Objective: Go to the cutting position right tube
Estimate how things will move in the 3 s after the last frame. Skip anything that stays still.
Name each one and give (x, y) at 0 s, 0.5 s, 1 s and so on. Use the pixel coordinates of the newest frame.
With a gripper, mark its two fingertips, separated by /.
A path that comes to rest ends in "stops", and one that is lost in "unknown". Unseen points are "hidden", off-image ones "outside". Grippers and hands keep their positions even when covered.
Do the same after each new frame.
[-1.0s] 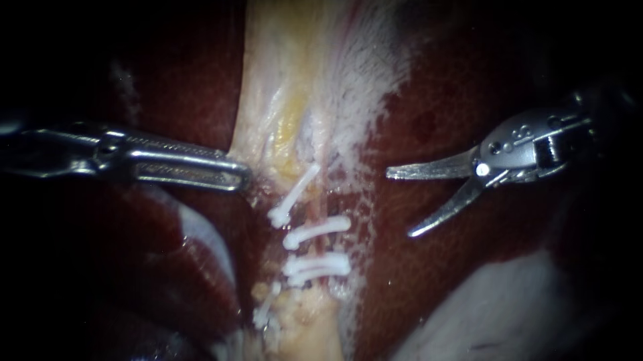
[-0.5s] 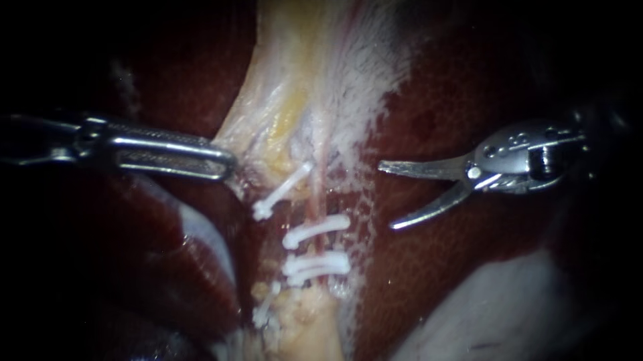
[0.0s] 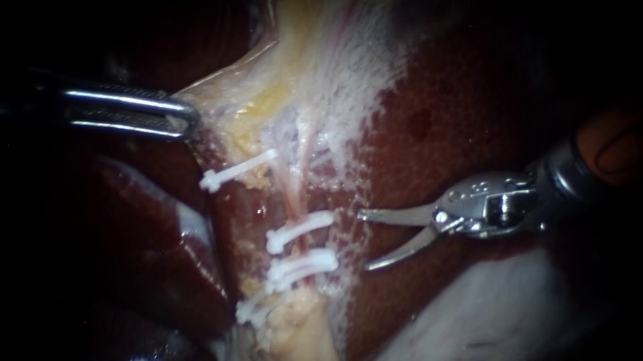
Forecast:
right gripper: (359, 215)/(366, 268) (336, 227)/(341, 277) (311, 232)/(309, 280) (296, 234)/(291, 280) (287, 239)/(282, 277) (284, 240)/(277, 273) (283, 241)/(275, 272)

